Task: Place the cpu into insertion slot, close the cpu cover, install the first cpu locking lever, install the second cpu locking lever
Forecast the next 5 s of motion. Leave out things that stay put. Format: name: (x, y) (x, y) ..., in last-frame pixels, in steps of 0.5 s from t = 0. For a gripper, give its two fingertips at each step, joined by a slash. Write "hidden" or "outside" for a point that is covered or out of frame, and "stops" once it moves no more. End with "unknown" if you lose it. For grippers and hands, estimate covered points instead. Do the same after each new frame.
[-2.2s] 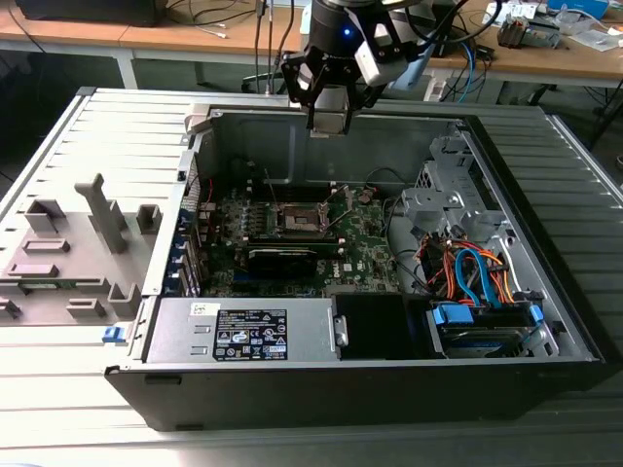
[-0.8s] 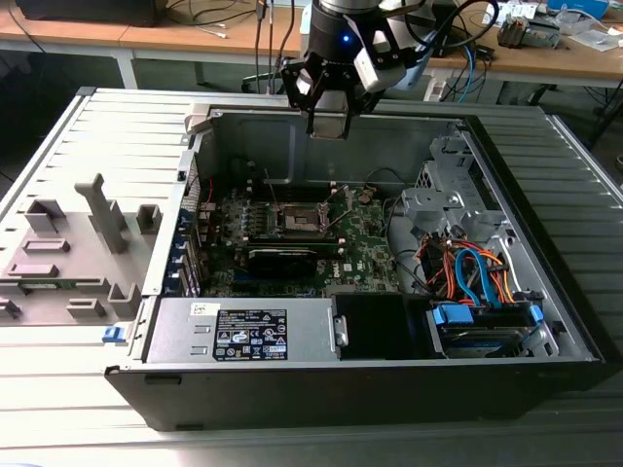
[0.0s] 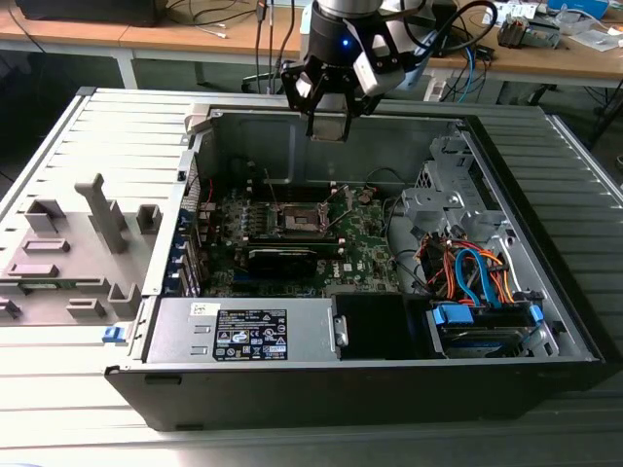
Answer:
silver cpu chip: (328, 129) (328, 131) (328, 132) (327, 133) (327, 134) (327, 136) (327, 137) (327, 139) stops
gripper: (342, 137)/(311, 135) (341, 138)/(311, 136) (341, 138)/(311, 136) (342, 139)/(311, 137) (342, 141)/(311, 139) (342, 142)/(311, 141) (342, 144)/(311, 142) (342, 145)/(311, 143) stops

